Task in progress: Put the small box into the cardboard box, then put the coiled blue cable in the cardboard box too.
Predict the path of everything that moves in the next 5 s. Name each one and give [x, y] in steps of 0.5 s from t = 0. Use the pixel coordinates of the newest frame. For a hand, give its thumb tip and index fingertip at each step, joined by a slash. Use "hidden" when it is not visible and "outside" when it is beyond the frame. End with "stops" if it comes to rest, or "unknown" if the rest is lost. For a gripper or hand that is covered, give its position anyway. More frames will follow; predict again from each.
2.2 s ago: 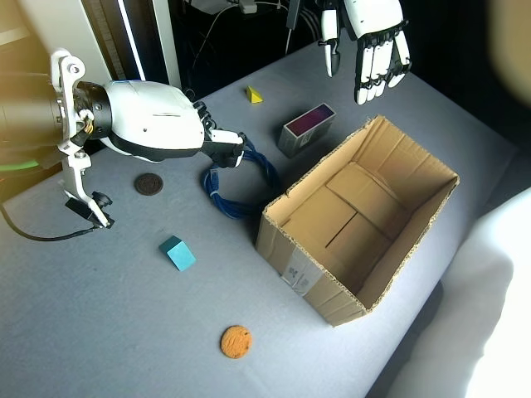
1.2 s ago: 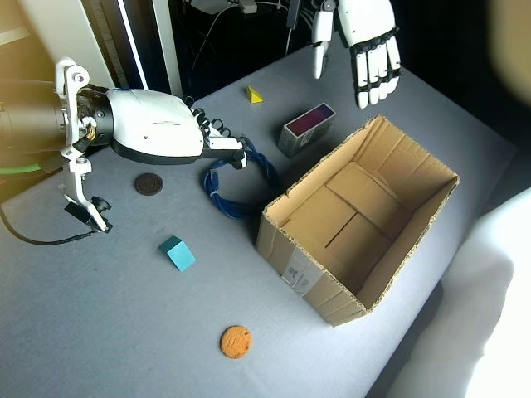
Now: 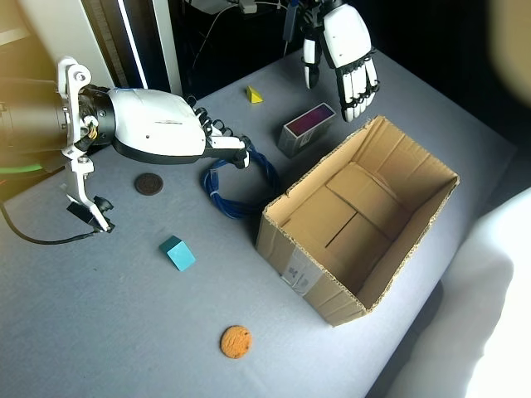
small grey and purple box: [307, 130] [307, 130] [306, 130] [301, 129] [294, 123] [285, 115] [324, 103] [365, 95] [407, 91] [429, 92] [405, 115]
left robot hand: [193, 139]/[230, 143] [193, 139]/[231, 143] [194, 139]/[233, 143] [194, 139]/[234, 143] [194, 139]/[234, 143] [194, 139]/[233, 143] [199, 149]/[235, 152] [202, 154]/[236, 156] [204, 151]/[238, 153] [202, 147]/[239, 149] [202, 147]/[239, 148]
right robot hand: [310, 87]/[348, 120] [303, 96]/[348, 126] [289, 102]/[331, 134] [277, 109]/[319, 141] [274, 112]/[308, 142] [277, 107]/[296, 129] [313, 98]/[335, 115] [351, 91]/[375, 106] [390, 88]/[416, 104] [412, 87]/[442, 103] [389, 105]/[417, 126]

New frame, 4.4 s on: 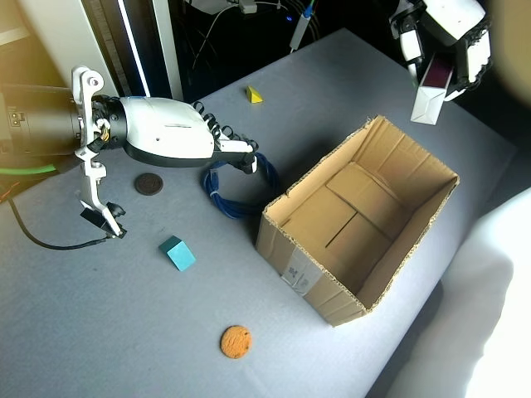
small grey and purple box: [434, 88] [410, 111] [386, 134] [384, 140] [339, 198] [329, 199] stops
left robot hand: [202, 148]/[239, 149] [202, 147]/[239, 148] [202, 146]/[239, 148] [202, 146]/[239, 148] [204, 148]/[241, 149] [214, 159]/[248, 157] [216, 166]/[251, 160] [203, 186]/[244, 165] [202, 191]/[239, 169] [204, 191]/[235, 172] [207, 189]/[231, 172]
right robot hand: [417, 84]/[446, 99] [394, 102]/[422, 121] [371, 120]/[398, 144] [371, 125]/[396, 150] [374, 136]/[434, 164] [395, 111]/[477, 138] [379, 90]/[437, 124] [342, 74]/[381, 115] [317, 58]/[343, 101] [298, 47]/[315, 91] [293, 49]/[311, 95]

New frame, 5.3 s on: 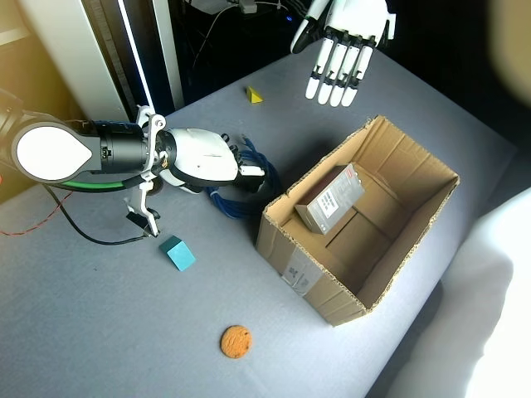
coiled blue cable: [242, 181] [244, 180] [232, 165] [247, 129] [279, 97] [314, 118] [349, 152] [384, 186] [387, 193] [355, 226] [334, 232]
left robot hand: [209, 188]/[230, 172] [212, 186]/[228, 172] [200, 180]/[214, 167] [211, 153]/[227, 139] [241, 129]/[259, 110] [272, 147]/[290, 130] [302, 175]/[320, 162] [332, 203]/[351, 194] [336, 209]/[360, 200] [332, 204]/[377, 193] [333, 179]/[393, 166]
right robot hand: [293, 52]/[309, 98] [289, 50]/[305, 96] [288, 50]/[305, 96] [288, 50]/[305, 96] [288, 50]/[305, 96] [287, 50]/[304, 96] [286, 49]/[303, 96] [286, 49]/[302, 96] stops

